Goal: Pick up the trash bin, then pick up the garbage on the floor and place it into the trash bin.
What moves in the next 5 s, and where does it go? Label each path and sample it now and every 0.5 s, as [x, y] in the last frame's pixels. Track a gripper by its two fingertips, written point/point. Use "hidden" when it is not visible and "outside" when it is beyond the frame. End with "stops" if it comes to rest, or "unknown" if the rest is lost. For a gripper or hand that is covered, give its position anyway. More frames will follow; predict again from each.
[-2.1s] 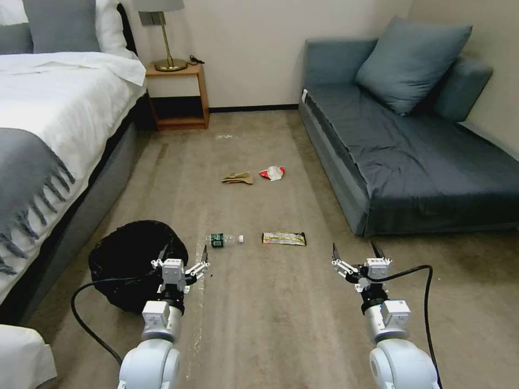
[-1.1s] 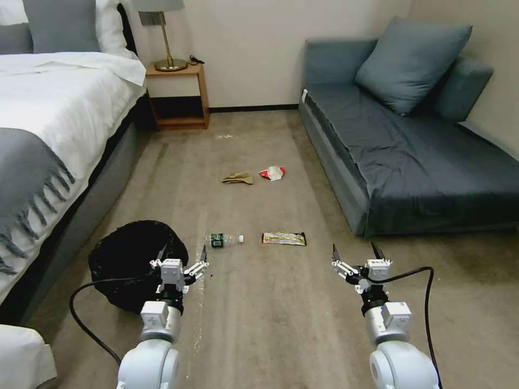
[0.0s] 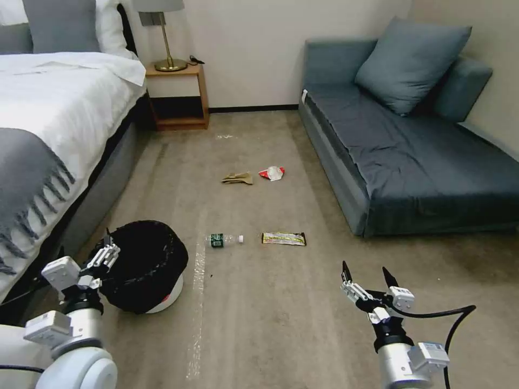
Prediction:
trash bin with black liner: [139, 267] [139, 267] [139, 267] [139, 267] [139, 267] [143, 267] [142, 264] [127, 256] [115, 261] stops
clear plastic bottle with green label: [224, 240] [224, 240] [224, 240] [224, 240] [224, 240] [227, 241] [226, 240] [224, 240] [224, 240] [223, 246] [221, 259]
long yellow snack wrapper: [284, 239] [284, 239] [284, 239] [284, 239] [284, 239] [286, 240] [286, 239] [284, 239] [284, 239] [284, 245] [285, 257]
crumpled brown paper: [238, 178] [238, 178] [238, 178] [238, 178] [238, 178] [242, 180] [241, 179] [238, 178] [238, 178] [238, 182] [237, 189]
robot's left gripper: [64, 249]/[107, 230] [57, 257]/[98, 237] [60, 262]/[99, 243] [66, 283]/[103, 264] [85, 287]/[116, 267] [108, 284]/[124, 273] [114, 275]/[116, 274] [87, 254]/[89, 253] [67, 261]/[69, 260] stops
robot's right gripper: [384, 270]/[345, 263] [382, 271]/[343, 265] [381, 272]/[342, 264] [384, 273]/[345, 266] [389, 272]/[350, 266] [387, 272]/[348, 265] [382, 274]/[344, 267] [380, 274]/[343, 268] [370, 268]/[334, 263] stops

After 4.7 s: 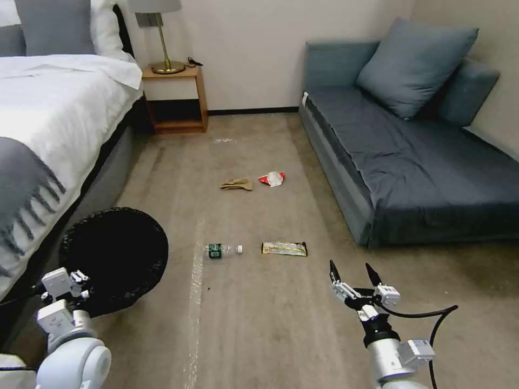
clear plastic bottle with green label: [222, 250] [220, 265] [219, 280] [217, 296] [215, 312] [213, 325] stops
long yellow snack wrapper: [285, 249] [286, 262] [287, 276] [289, 292] [290, 308] [292, 320] [292, 320] hidden hidden hidden hidden
crumpled brown paper: [238, 185] [237, 192] [236, 200] [235, 209] [234, 218] [234, 224] stops
crumpled red and white wrapper: [272, 179] [273, 186] [273, 194] [274, 202] [274, 210] [275, 216] stops
robot's right gripper: [367, 266]/[332, 263] [366, 265]/[331, 262] [366, 265]/[331, 262] [365, 265]/[330, 263] [363, 266]/[329, 265] [357, 248]/[324, 257] [299, 240]/[278, 259] [235, 255]/[219, 279] [208, 297]/[195, 328] [209, 304]/[198, 335] [214, 308]/[207, 334]

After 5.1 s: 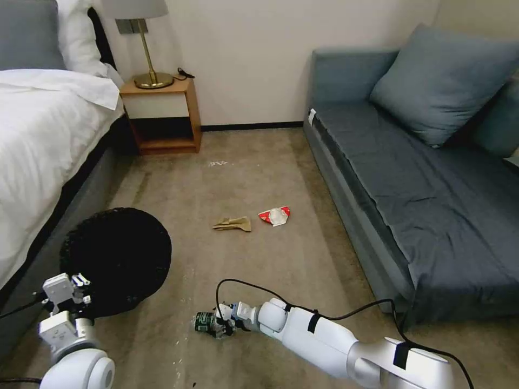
trash bin with black liner: [116, 262] [115, 263] [120, 271] [130, 269] [136, 268] [133, 268] [130, 268] [129, 271] [129, 275] stops
clear plastic bottle with green label: [214, 323] [218, 317] [217, 217] [178, 232] [147, 247] [149, 262] [151, 277] [151, 283] [150, 286] stops
robot's left gripper: [67, 263]/[69, 262] [67, 267]/[69, 266] [71, 275]/[74, 274] [83, 276]/[85, 275] [98, 271]/[100, 270] [102, 270]/[104, 269] [92, 271]/[94, 270] [85, 277]/[87, 276] [84, 282]/[86, 281] stops
robot's right gripper: [215, 310]/[209, 332] [217, 311]/[215, 320] [221, 219]/[215, 224] [174, 223]/[167, 230] [158, 248]/[151, 255] [172, 244]/[153, 262] [187, 240]/[163, 267] [272, 274]/[260, 301] [294, 302]/[284, 329] [304, 303]/[295, 326] [299, 308]/[295, 320]

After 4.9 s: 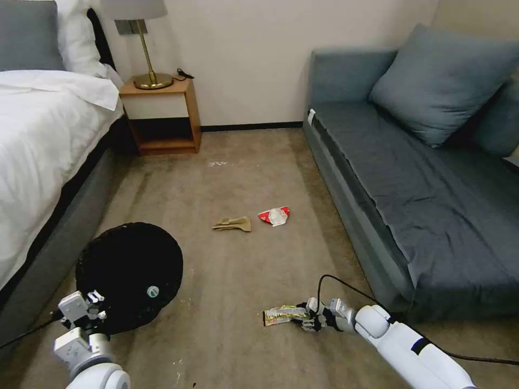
trash bin with black liner: [129, 278] [131, 279] [138, 276] [145, 273] [152, 270] [148, 269] [134, 270] [124, 274] [118, 277] stops
clear plastic bottle with green label: [150, 289] [152, 290] [157, 289] [164, 286] [170, 284] [168, 284] [153, 282] [144, 286] [138, 290] stops
long yellow snack wrapper: [290, 315] [285, 306] [240, 250] [193, 249] [146, 248] [149, 268] [142, 275] [134, 280] [127, 284] stops
crumpled brown paper: [234, 224] [234, 224] [234, 224] [234, 224] [234, 224] [234, 224] [234, 224] [234, 224] [233, 225] [232, 231] [231, 240]
crumpled red and white wrapper: [275, 216] [275, 216] [275, 216] [275, 216] [275, 216] [275, 216] [275, 216] [275, 216] [275, 217] [275, 222] [276, 230]
robot's left gripper: [84, 282]/[86, 281] [86, 282]/[88, 281] [94, 280]/[96, 279] [104, 277]/[105, 276] [110, 274]/[112, 273] [107, 273]/[108, 272] [92, 274]/[94, 273] [74, 279]/[76, 278] [73, 284]/[75, 283] stops
robot's right gripper: [300, 307]/[295, 321] [291, 309]/[291, 309] [248, 256]/[248, 256] [173, 252]/[173, 252] [159, 259]/[159, 259] [176, 255]/[164, 267] [199, 242]/[172, 261] [273, 236]/[247, 244] [290, 238]/[265, 244] stops

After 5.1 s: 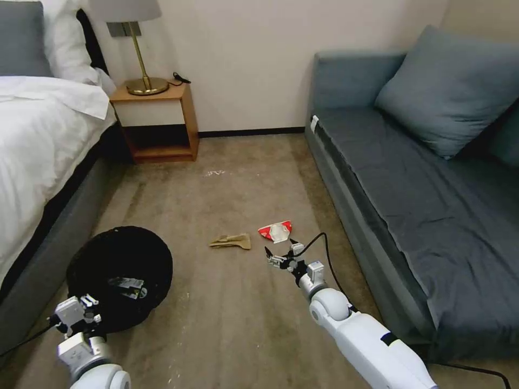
trash bin with black liner: [119, 280] [120, 280] [122, 281] [121, 281] [121, 282] [119, 284] [118, 285] [119, 285] [119, 286] [122, 286] [131, 283]
long yellow snack wrapper: [126, 286] [127, 287] [128, 288] [127, 288] [127, 289] [124, 291] [124, 291] [125, 291] [126, 292] [129, 291] [139, 289]
crumpled brown paper: [231, 241] [230, 254] [230, 267] [229, 283] [228, 300] [227, 310] [226, 314] [226, 315] [227, 315] [216, 298] [180, 264]
crumpled red and white wrapper: [276, 232] [277, 243] [277, 254] [278, 271] [280, 286] [282, 295] stops
robot's left gripper: [74, 286]/[76, 285] [76, 286]/[77, 285] [78, 287]/[80, 286] [77, 287]/[79, 286] [77, 288]/[79, 287] [74, 289]/[76, 288] [74, 288]/[76, 287] [75, 290]/[77, 289] [77, 291]/[78, 290] [76, 292]/[78, 291] [90, 283]/[92, 282]
robot's right gripper: [291, 240]/[266, 247] [289, 240]/[264, 248] [289, 241]/[265, 249] [286, 241]/[262, 252] [279, 246]/[257, 260] [254, 263]/[242, 287] [237, 281]/[228, 308] [237, 303]/[231, 329] [239, 315]/[237, 324] [233, 296]/[233, 297] [179, 242]/[179, 243]

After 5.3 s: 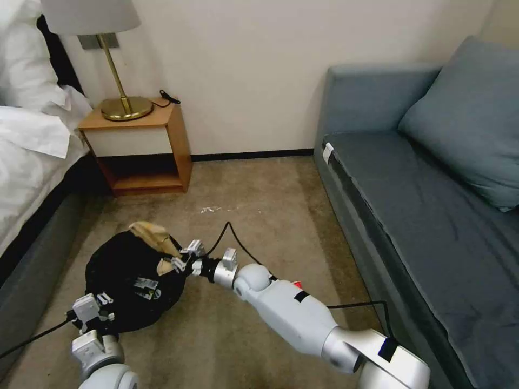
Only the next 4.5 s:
crumpled brown paper: [158, 244] [157, 260] [152, 267] [151, 270] [151, 272] stops
crumpled red and white wrapper: [282, 299] [282, 299] [282, 299] [282, 299] [282, 299] [282, 298] [281, 295] [280, 292] [266, 268] [210, 229]
robot's right gripper: [159, 254]/[158, 254] [166, 263]/[162, 269] [163, 254]/[147, 277] [173, 246]/[152, 276] [246, 272]/[244, 302] [293, 284]/[293, 311] [287, 284]/[284, 307] [285, 288]/[283, 297] [274, 278]/[274, 278] [211, 228]/[210, 229]

